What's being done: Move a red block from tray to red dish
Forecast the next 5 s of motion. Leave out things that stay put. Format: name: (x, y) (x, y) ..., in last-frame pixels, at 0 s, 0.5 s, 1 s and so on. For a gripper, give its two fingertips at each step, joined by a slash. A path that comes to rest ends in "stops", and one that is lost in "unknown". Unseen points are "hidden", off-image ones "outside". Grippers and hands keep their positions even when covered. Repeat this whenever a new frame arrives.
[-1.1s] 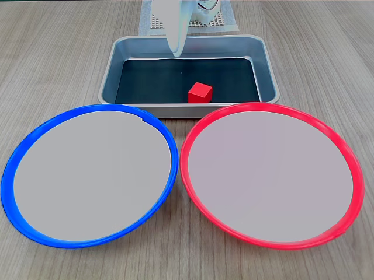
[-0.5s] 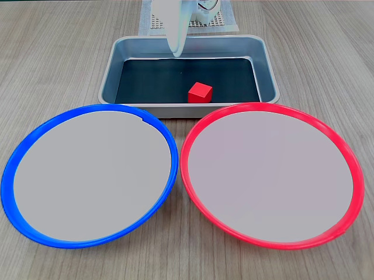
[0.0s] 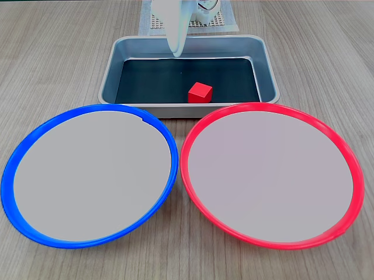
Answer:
red block: (200, 93) (200, 93) (200, 93) (200, 93) (200, 93) (192, 93) (200, 103) (213, 115) (236, 143) (266, 181) (272, 189)
white robot gripper: (174, 52)/(177, 57) (152, 48)/(155, 53) (132, 21)/(135, 23) (156, 55)/(182, 59) (172, 81)/(211, 86) (179, 92)/(205, 97) (188, 102)/(213, 109) (199, 113)/(228, 121) (209, 120)/(245, 119) (220, 123)/(265, 106) outside

